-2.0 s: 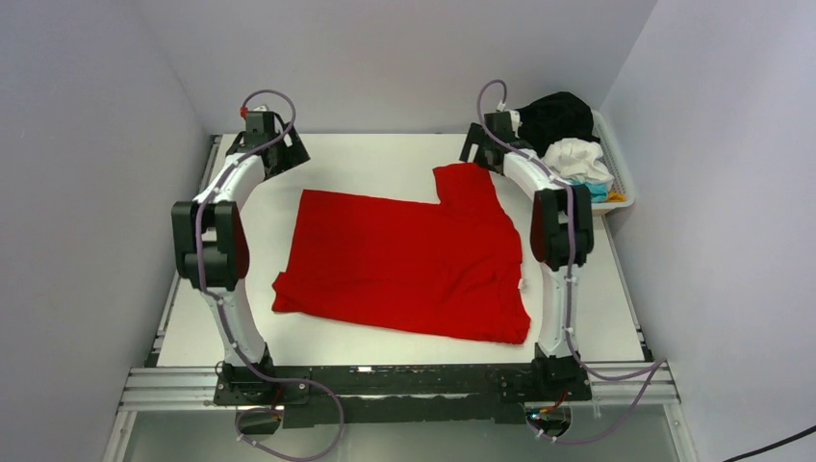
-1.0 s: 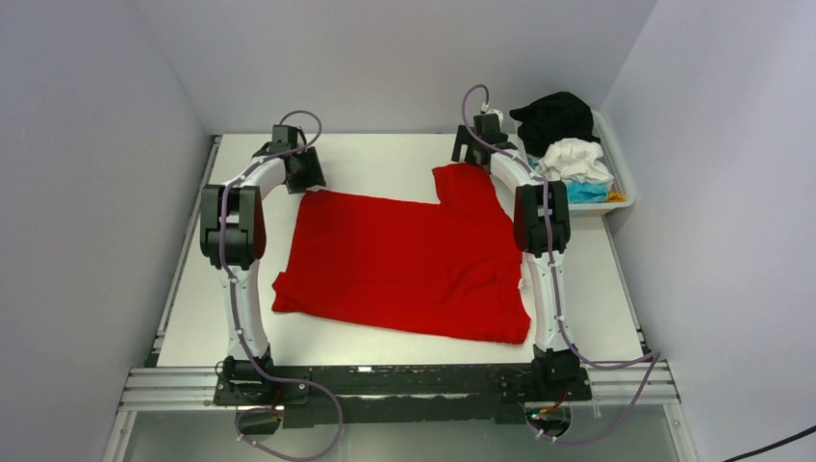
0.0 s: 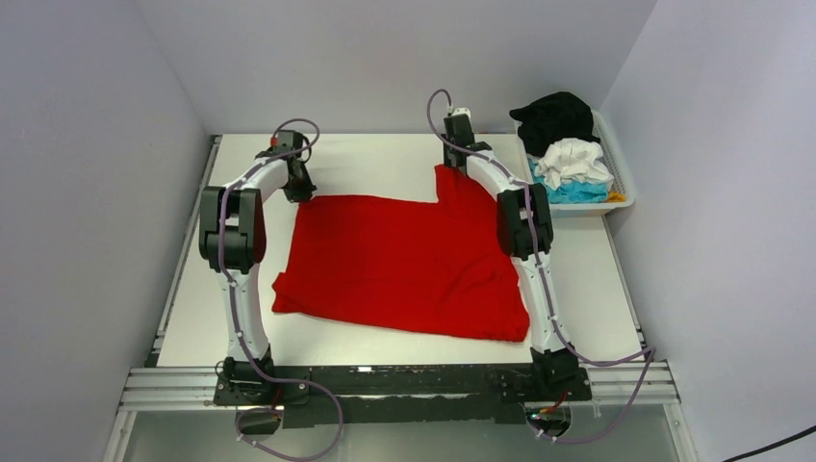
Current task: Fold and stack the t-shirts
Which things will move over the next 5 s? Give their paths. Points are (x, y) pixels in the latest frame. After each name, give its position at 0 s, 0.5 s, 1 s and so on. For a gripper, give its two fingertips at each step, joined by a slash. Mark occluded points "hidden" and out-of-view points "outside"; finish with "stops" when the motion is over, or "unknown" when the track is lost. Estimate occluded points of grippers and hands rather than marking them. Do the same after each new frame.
robot's left gripper: (306, 200)/(306, 200) (303, 187)/(303, 187) (290, 190)/(308, 182) (286, 191)/(300, 184) (305, 193)/(316, 188) (313, 197)/(313, 197) (312, 203)/(312, 203) (282, 193)/(300, 184) (291, 195)/(306, 189) (310, 195)/(317, 193) (311, 200)/(311, 200)
robot's right gripper: (454, 161)/(455, 161) (450, 153)/(451, 153) (443, 148)/(444, 148) (445, 149)/(446, 149) (444, 152)/(445, 152) (444, 153)/(445, 153) (452, 164)/(453, 164) (449, 171)/(450, 171) stops

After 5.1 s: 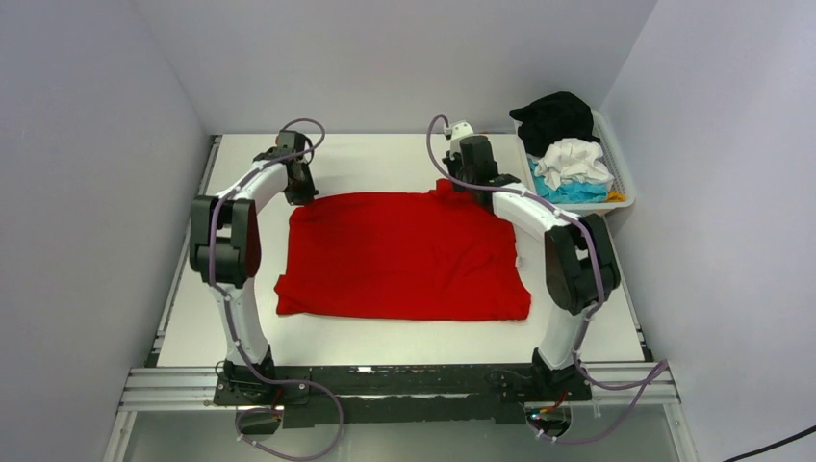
red t-shirt: (405, 257) (402, 264) (404, 271) (407, 274) (407, 274) (409, 265) (422, 234) (422, 228) (414, 227) stops
robot's left gripper: (310, 203)/(310, 203) (315, 220)/(315, 220) (309, 249)/(309, 249) (280, 265)/(314, 254) (320, 232)/(351, 224) (339, 254)/(367, 247) (401, 266)/(426, 261) (411, 278)/(437, 277) (392, 276)/(421, 281) (381, 277)/(411, 285) (372, 307)/(394, 310)
robot's right gripper: (455, 176)/(456, 175) (468, 201)/(469, 200) (485, 232)/(486, 232) (466, 274)/(498, 269) (455, 263)/(491, 269) (457, 255)/(486, 273) (433, 155)/(456, 169) (398, 148)/(420, 156) (412, 144)/(435, 150) (443, 157)/(475, 161) (450, 292)/(483, 293)

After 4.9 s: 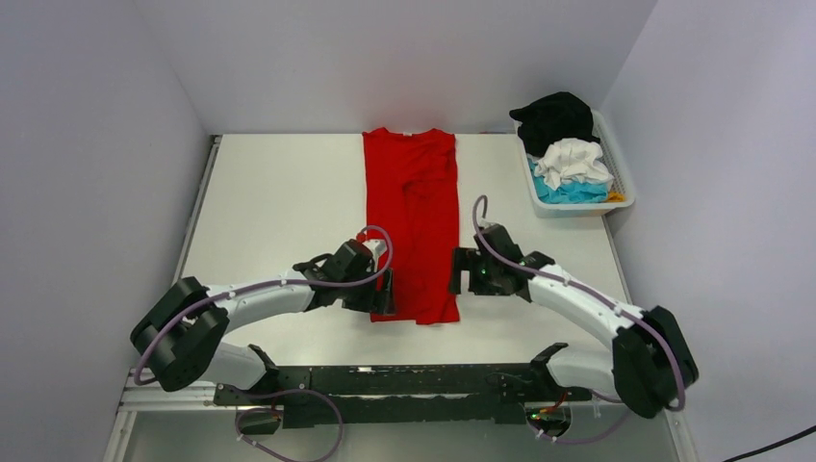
red t-shirt: (412, 226) (412, 226) (413, 226) (410, 236) (409, 222) (408, 205) stops
robot's left gripper: (371, 307)/(395, 311) (373, 305)/(387, 307) (377, 307)/(377, 307) (365, 321)/(365, 321) (375, 250)/(375, 250) (370, 202)/(370, 202) (374, 195)/(374, 195) (354, 185)/(385, 182) (340, 227)/(371, 221) (356, 245)/(369, 242) (367, 245)/(367, 245)
robot's right gripper: (448, 288)/(482, 289) (447, 312)/(468, 315) (451, 321)/(452, 321) (450, 338)/(451, 338) (445, 263)/(445, 263) (445, 218)/(446, 218) (452, 211)/(452, 211) (440, 194)/(467, 205) (430, 227)/(460, 234) (432, 251)/(463, 259) (434, 251)/(452, 256)

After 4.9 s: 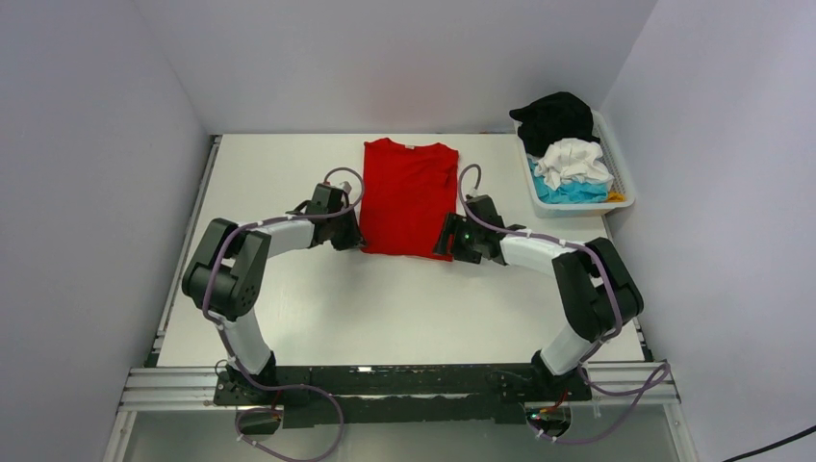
red t-shirt: (409, 200) (408, 213) (406, 256) (404, 252) (403, 243) (401, 241) (400, 240) (405, 241) (409, 239) (340, 202) (273, 169)
robot's left gripper: (367, 245)/(367, 245) (362, 260)/(362, 260) (349, 283)/(349, 283) (353, 237)/(353, 237) (359, 201)/(359, 201) (338, 198)/(369, 192) (343, 202)/(374, 200) (355, 232)/(371, 231) (383, 231)/(383, 231) (299, 182)/(299, 182) (232, 153)/(232, 153)
robot's right gripper: (433, 251)/(454, 257) (441, 271)/(443, 272) (444, 309)/(445, 309) (452, 261)/(452, 261) (453, 229)/(454, 230) (447, 209)/(470, 224) (455, 217)/(480, 229) (460, 222)/(487, 231) (468, 221)/(496, 230) (472, 221)/(502, 229) (477, 222)/(509, 229)

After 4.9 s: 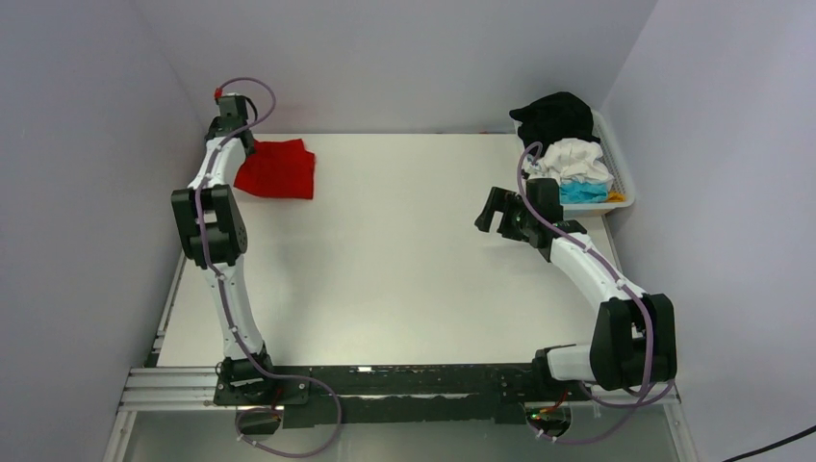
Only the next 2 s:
red t-shirt: (274, 170) (268, 162) (258, 162) stops
robot's left gripper: (236, 154)/(236, 154) (226, 143)/(227, 143) (213, 144)/(238, 142) (223, 120)/(262, 115) (316, 255)/(349, 256)
robot's right gripper: (477, 222)/(509, 229) (481, 219)/(513, 227) (483, 219)/(516, 227) (491, 218)/(525, 227) (495, 238)/(528, 248)

